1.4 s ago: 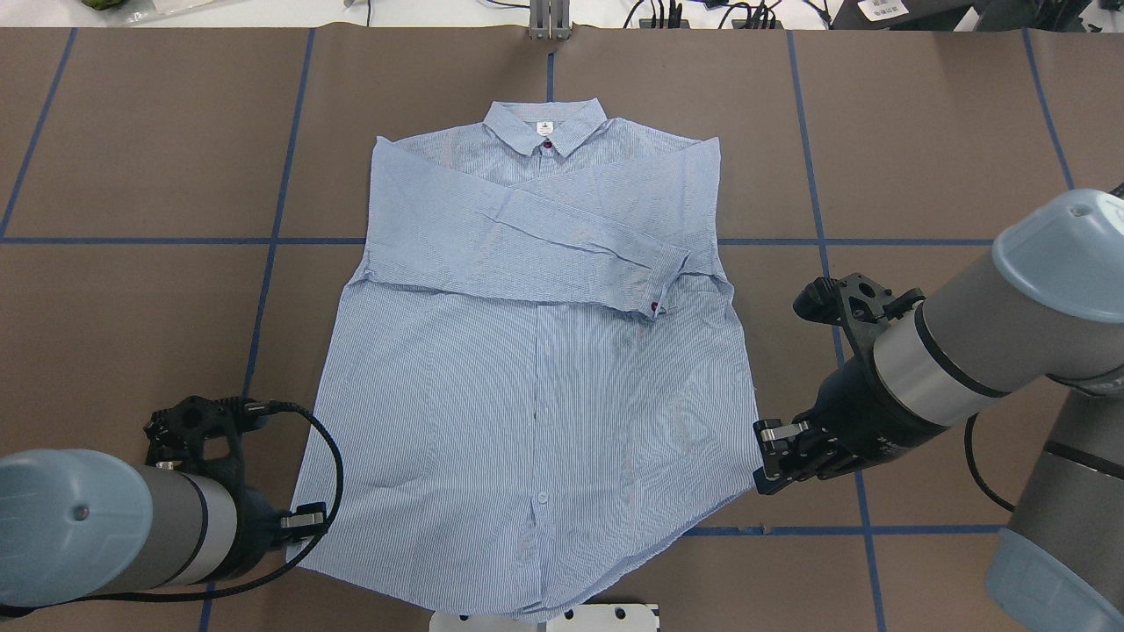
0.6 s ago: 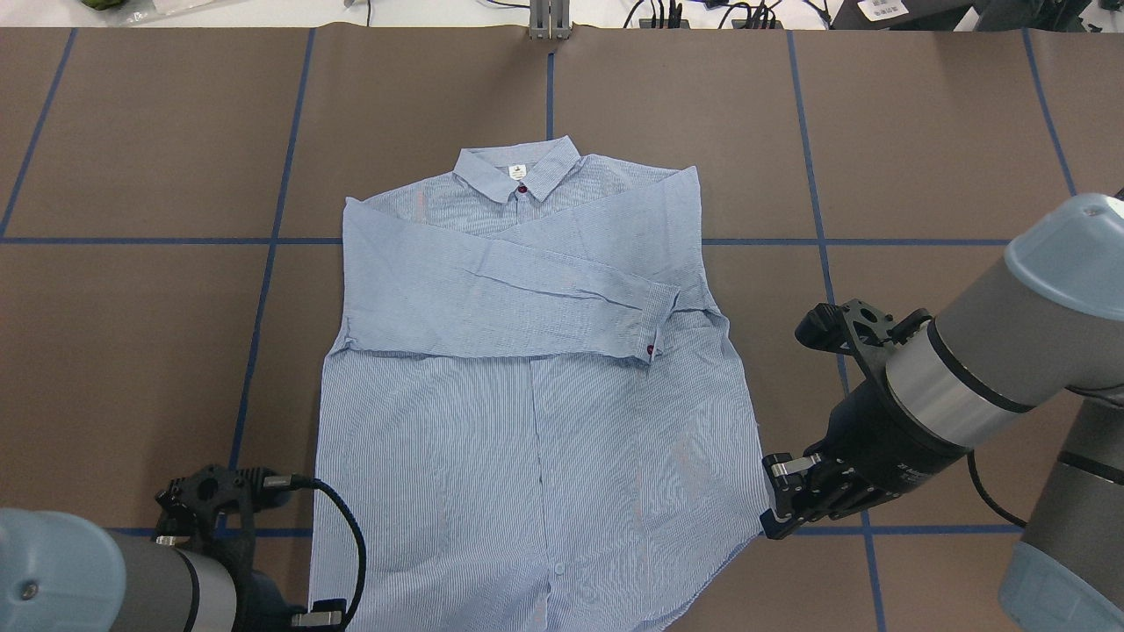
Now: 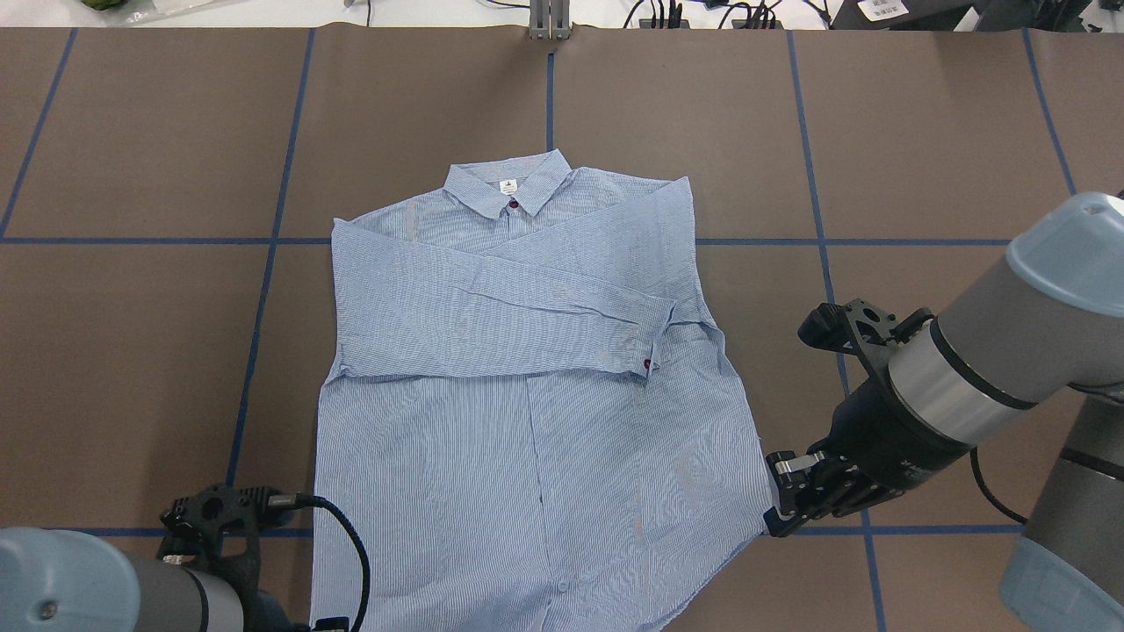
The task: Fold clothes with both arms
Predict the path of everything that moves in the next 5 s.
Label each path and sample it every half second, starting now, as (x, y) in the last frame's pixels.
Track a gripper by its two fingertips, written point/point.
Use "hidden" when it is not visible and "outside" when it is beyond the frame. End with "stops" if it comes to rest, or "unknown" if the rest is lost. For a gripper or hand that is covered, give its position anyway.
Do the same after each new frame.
light blue striped shirt: (529, 418) (527, 387) (526, 357) (523, 333) (518, 315) (516, 301) (516, 290) stops
robot's left gripper: outside (319, 559)/(320, 559) (300, 478)/(301, 478) (310, 393)/(311, 393) (293, 296)/(294, 296) (288, 251)/(289, 251) (295, 223)/(296, 223) (301, 222)/(302, 222) (301, 224)/(302, 224) (302, 223)/(303, 223) (288, 219)/(319, 220)
robot's right gripper: (771, 526)/(772, 526) (780, 441)/(781, 441) (786, 385)/(787, 385) (756, 296)/(757, 296) (736, 240)/(736, 240) (716, 211)/(717, 211) (711, 188)/(711, 188) (709, 185)/(709, 185) (713, 187)/(713, 187) (706, 182)/(707, 182) (698, 171)/(719, 176)

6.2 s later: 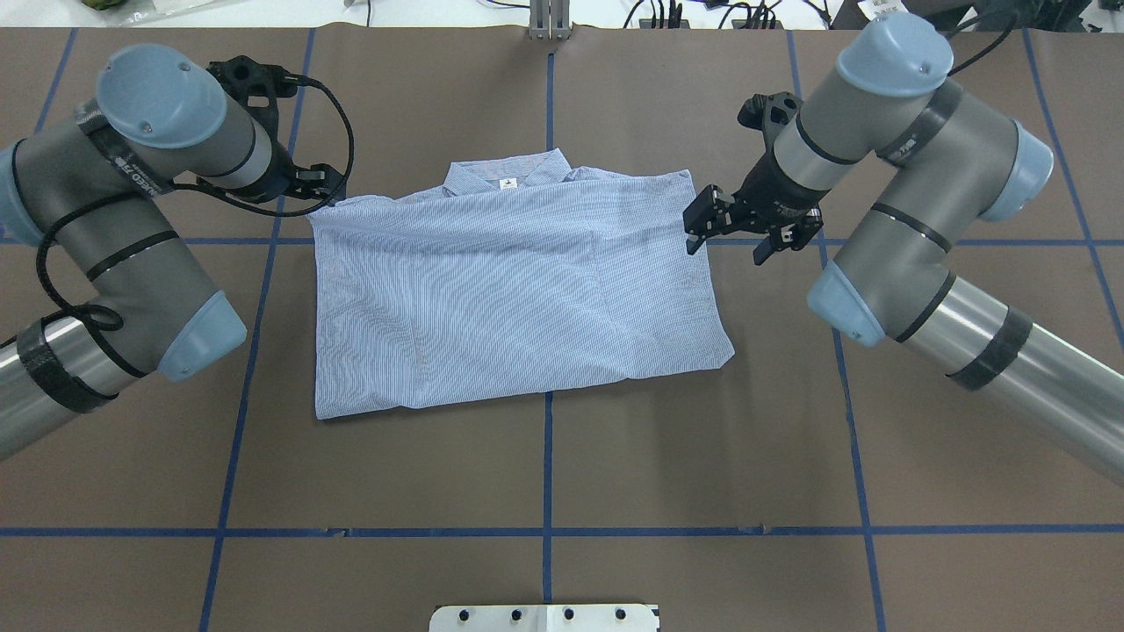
light blue striped shirt: (516, 286) (516, 286) (516, 286) (516, 286) (516, 286) (518, 290) (577, 321) (641, 389) (689, 444) (692, 454) (694, 465)
robot's left gripper: (261, 196)/(330, 200) (262, 193)/(332, 196) (262, 191)/(332, 193) (262, 190)/(331, 193) (261, 188)/(330, 190) (259, 182)/(329, 185) (258, 178)/(329, 181) (259, 174)/(330, 177) (260, 171)/(331, 174) (263, 169)/(334, 172) (320, 231)/(391, 232)
robot's right gripper: (691, 251)/(752, 260) (690, 315)/(750, 317) (689, 331)/(743, 333) (692, 340)/(731, 341) (701, 347)/(711, 347) (720, 353)/(720, 353) (789, 400)/(790, 400) (853, 506)/(854, 506) outside outside (806, 523)/(875, 539)

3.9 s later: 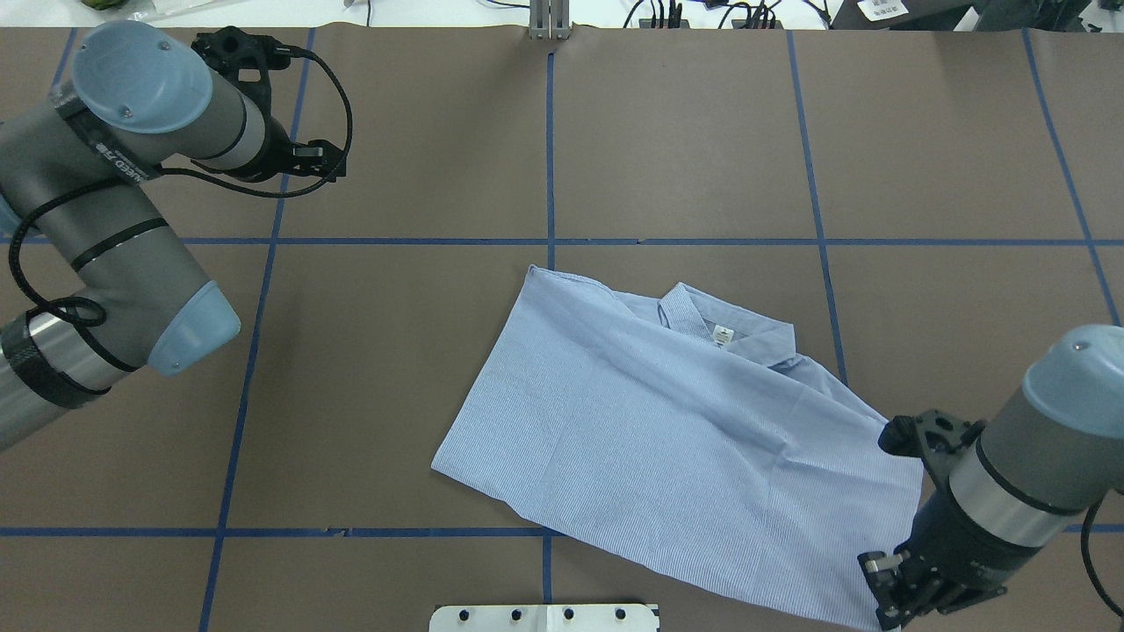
light blue striped shirt: (688, 441) (691, 451) (694, 462) (696, 470) (696, 470) (696, 470) (696, 470) (696, 470) (696, 470) (697, 470) (679, 441)
robot's left gripper: (260, 172)/(331, 175) (260, 168)/(331, 171) (300, 205)/(371, 208) (379, 321)/(450, 313) (443, 448)/(510, 429) (438, 463)/(503, 445) (437, 469)/(500, 451) (438, 471)/(497, 455) (456, 469)/(490, 459) (477, 458)/(479, 457) (472, 354)/(474, 353)
robot's right gripper: (885, 618)/(886, 618) outside (826, 578)/(880, 589) (797, 405)/(874, 427) (803, 330)/(877, 356) (799, 320)/(874, 345) (797, 317)/(871, 342) (796, 316)/(871, 341) (799, 316)/(873, 341) (802, 312)/(877, 337) (811, 296)/(885, 323)

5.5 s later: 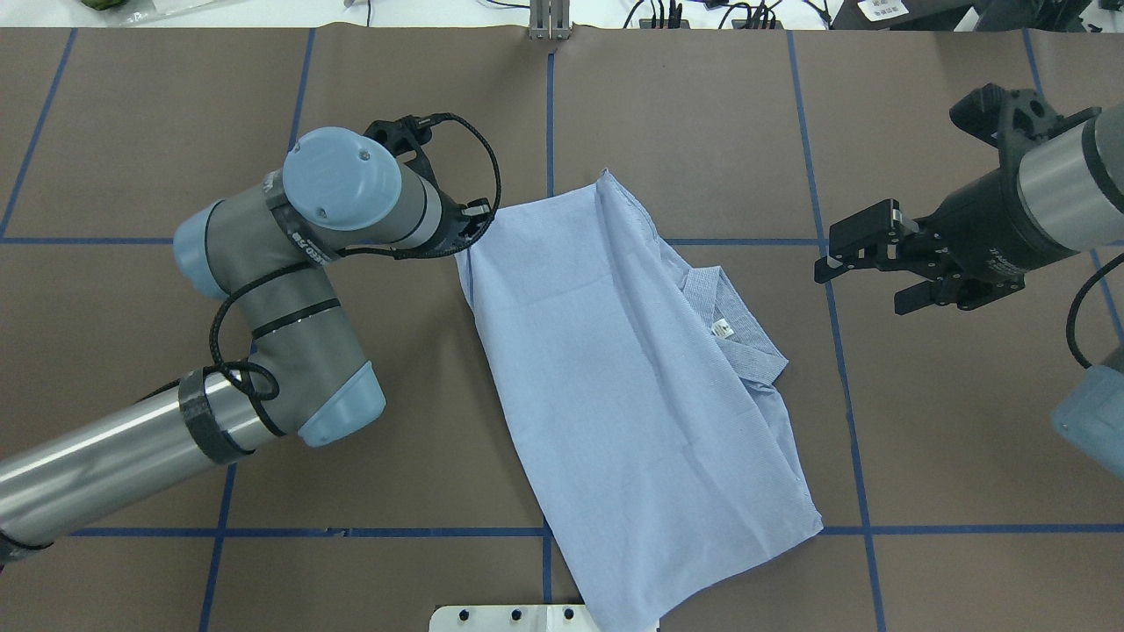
light blue striped shirt: (632, 391) (600, 344) (593, 328) stops
robot's left gripper: (463, 242)/(464, 241) (472, 167)/(473, 167) (496, 143)/(498, 143) (492, 136)/(494, 135) (474, 128)/(502, 115) (415, 156)/(471, 131) stops
robot's right gripper: (818, 276)/(892, 304) (821, 267)/(895, 295) (824, 266)/(897, 295) (823, 265)/(896, 293) (804, 253)/(873, 274) (740, 271)/(806, 282) (673, 285)/(735, 291) (655, 301)/(709, 306) (638, 307)/(687, 312) (651, 315)/(654, 315) (655, 321)/(655, 321)

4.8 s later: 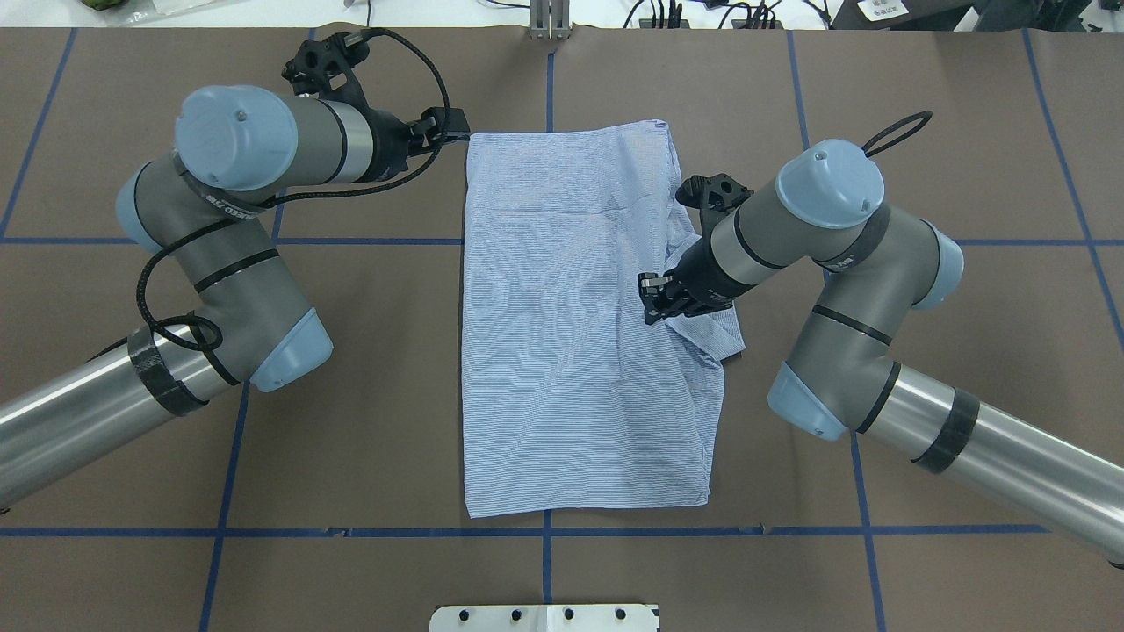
robot's left gripper: (407, 160)/(463, 135) (408, 160)/(464, 134) (407, 160)/(463, 134) (407, 161)/(463, 135) (416, 214)/(472, 187) (414, 332)/(468, 303) (444, 430)/(498, 395) (465, 503)/(519, 467) (463, 521)/(518, 486) (461, 512)/(514, 478) (464, 505)/(510, 475)
robot's right gripper: (650, 318)/(651, 318) (663, 325)/(664, 325) (651, 308)/(687, 313) (661, 282)/(717, 289) (660, 268)/(718, 282) (698, 291)/(760, 310) (720, 304)/(782, 324) stops

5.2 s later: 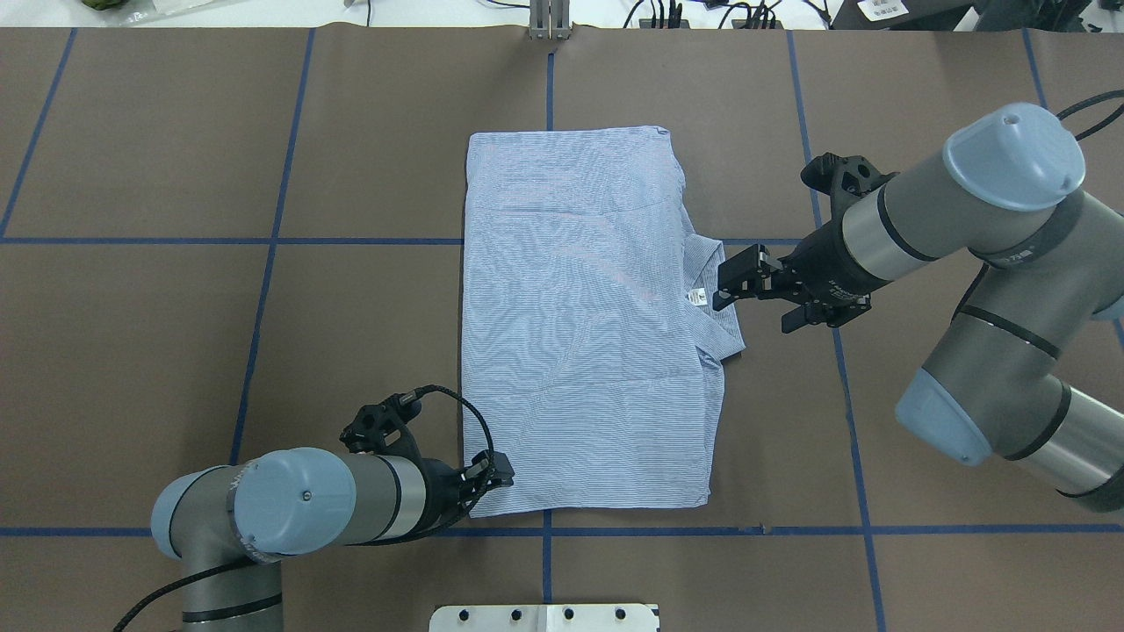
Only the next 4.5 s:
robot's left gripper: (464, 505)/(509, 477) (470, 503)/(509, 479) (491, 491)/(495, 488) (496, 483)/(496, 483) stops
robot's right gripper: (717, 304)/(780, 324) (717, 304)/(780, 325) (718, 304)/(781, 324) (710, 319)/(774, 341) (668, 394)/(736, 421) (638, 475)/(706, 505) (639, 470)/(702, 501) (642, 459)/(704, 490) (647, 472)/(711, 503) (648, 490)/(712, 520)

